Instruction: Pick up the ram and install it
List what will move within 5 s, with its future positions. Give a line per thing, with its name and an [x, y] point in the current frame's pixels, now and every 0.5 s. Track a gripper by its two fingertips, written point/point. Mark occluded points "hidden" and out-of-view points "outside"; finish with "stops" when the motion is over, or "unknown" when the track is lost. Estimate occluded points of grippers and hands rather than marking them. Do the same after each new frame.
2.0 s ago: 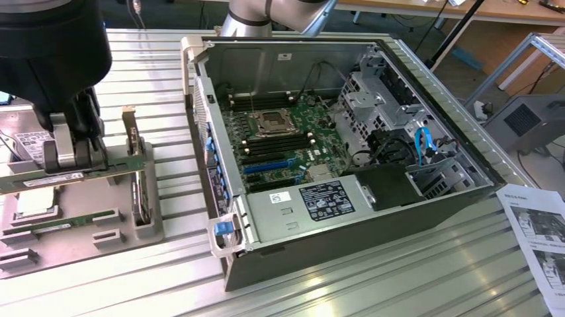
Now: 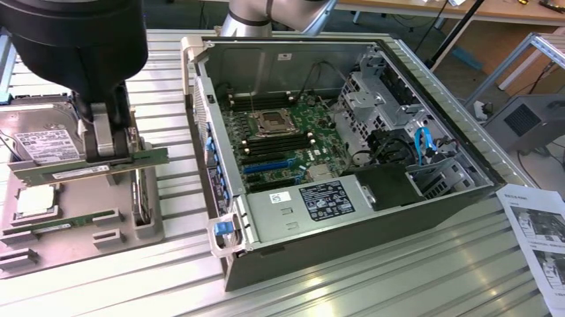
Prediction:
green RAM stick: [94, 166] [111, 164] [129, 162] [146, 160] [162, 159] [178, 157] [192, 155] [205, 153] [219, 151] [231, 150] [243, 148]
black robot gripper: [109, 163]/[109, 158] [134, 160]/[134, 155] [159, 157]/[158, 153] [181, 155]/[180, 151] [199, 153]/[198, 149] [216, 152]/[214, 147] [229, 150]/[228, 145] [243, 148]/[242, 144] [256, 146]/[255, 142] [267, 145]/[265, 140] [278, 144]/[276, 139]

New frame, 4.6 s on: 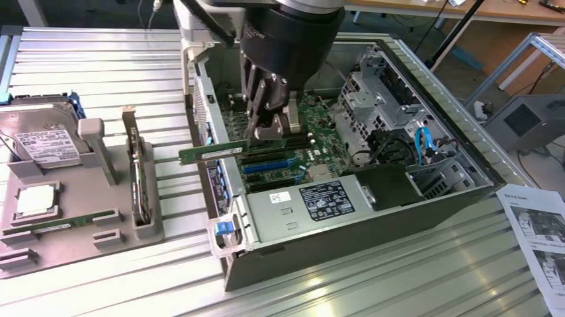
green RAM stick: [234, 150] [245, 148] [258, 146] [275, 144] [291, 141] [308, 139] [318, 138] [326, 136] [332, 135] [330, 133] [329, 130]
black robot gripper: [269, 144]/[267, 140] [280, 143]/[278, 139] [292, 142]/[290, 137] [308, 139]/[306, 134] [324, 136]/[321, 132] [338, 134]/[335, 129] [347, 132]/[344, 128] [354, 131]/[351, 127] [359, 130]/[356, 125] [358, 127]/[355, 123] [357, 125]/[354, 120]

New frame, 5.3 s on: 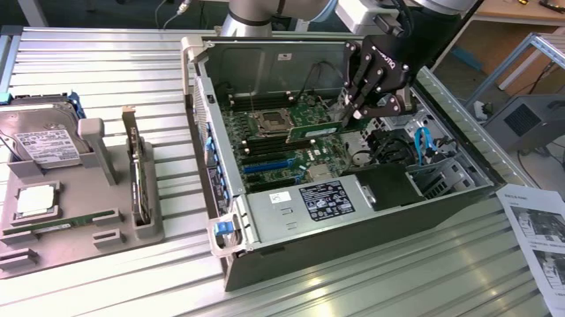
green RAM stick: [328, 129] [326, 123] [323, 116] [319, 109] [315, 103] [311, 97] [309, 93] [308, 92] [308, 92] [308, 92] [307, 97]
black robot gripper: [356, 123]/[353, 119] [352, 118]/[350, 114] [349, 111]/[346, 107] [345, 104]/[343, 100] [341, 99]/[338, 94] [337, 92]/[334, 88] [334, 88]/[332, 84] [334, 87]/[331, 83] [334, 87]/[331, 83] [334, 88]/[331, 84] [331, 92]/[329, 88]

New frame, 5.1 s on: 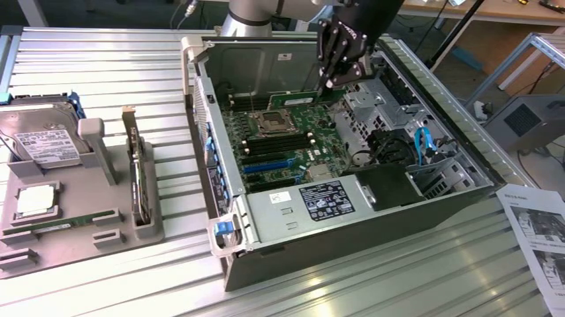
green RAM stick: [306, 98] [304, 103] [302, 107] [301, 112] [300, 116] [298, 120] [296, 123] [294, 127] [292, 130] [290, 133] [289, 135]
black robot gripper: [331, 93]/[328, 89] [328, 99]/[325, 94] [325, 104]/[323, 99] [323, 108]/[321, 104] [321, 113]/[319, 108] [319, 116]/[316, 112] [316, 120]/[314, 116] [314, 123]/[312, 119] [311, 127]/[309, 123] [309, 130]/[307, 126] [308, 131]/[306, 128]

